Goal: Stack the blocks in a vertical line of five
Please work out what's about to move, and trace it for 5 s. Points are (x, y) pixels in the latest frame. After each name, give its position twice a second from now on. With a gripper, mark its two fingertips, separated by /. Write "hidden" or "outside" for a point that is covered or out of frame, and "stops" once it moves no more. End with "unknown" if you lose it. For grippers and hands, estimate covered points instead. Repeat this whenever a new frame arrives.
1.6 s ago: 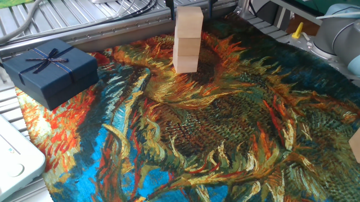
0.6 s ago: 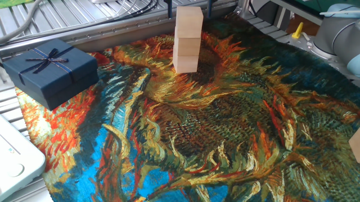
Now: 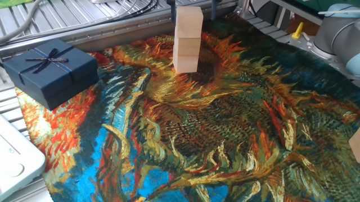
parallel gripper with blue fingers: (173, 20)/(213, 20) (175, 22)/(216, 21) (175, 22)/(216, 22) (174, 20)/(214, 20) (173, 20)/(213, 21) (171, 20)/(212, 21) (172, 22)/(213, 24) (169, 22)/(211, 25) (166, 22)/(209, 26) (164, 22)/(207, 27) (163, 21)/(205, 27)

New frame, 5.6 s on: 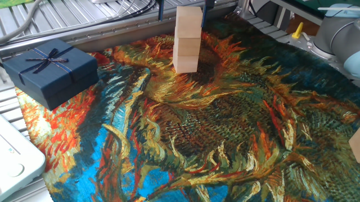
parallel gripper with blue fingers: (160, 20)/(202, 27) (162, 20)/(205, 27) (162, 19)/(209, 25) (161, 15)/(208, 23) (164, 13)/(205, 19) (168, 15)/(204, 19) (169, 25)/(205, 29) (176, 44)/(211, 49) (184, 42)/(216, 47) (189, 36)/(219, 39) (191, 32)/(221, 34)

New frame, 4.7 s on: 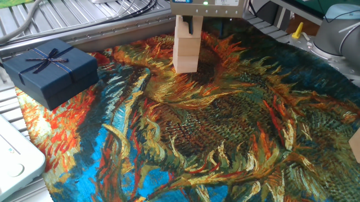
parallel gripper with blue fingers: (191, 34)/(220, 36) (192, 31)/(221, 33) (192, 29)/(221, 31) (191, 29)/(221, 31) (193, 30)/(222, 31) (196, 29)/(226, 30) (198, 27)/(229, 27) (199, 30)/(230, 30) (201, 38)/(235, 39) (202, 46)/(240, 49) (197, 44)/(227, 50)

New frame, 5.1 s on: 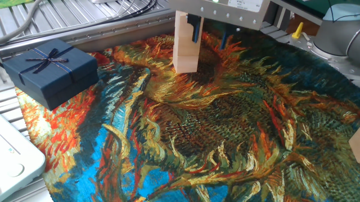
parallel gripper with blue fingers: (195, 43)/(222, 49) (185, 49)/(221, 60) (185, 59)/(226, 72) (204, 85)/(252, 99) (212, 94)/(261, 109) (218, 99)/(268, 116) (238, 119)/(296, 136) (246, 150)/(316, 166) (256, 190)/(340, 201) outside outside

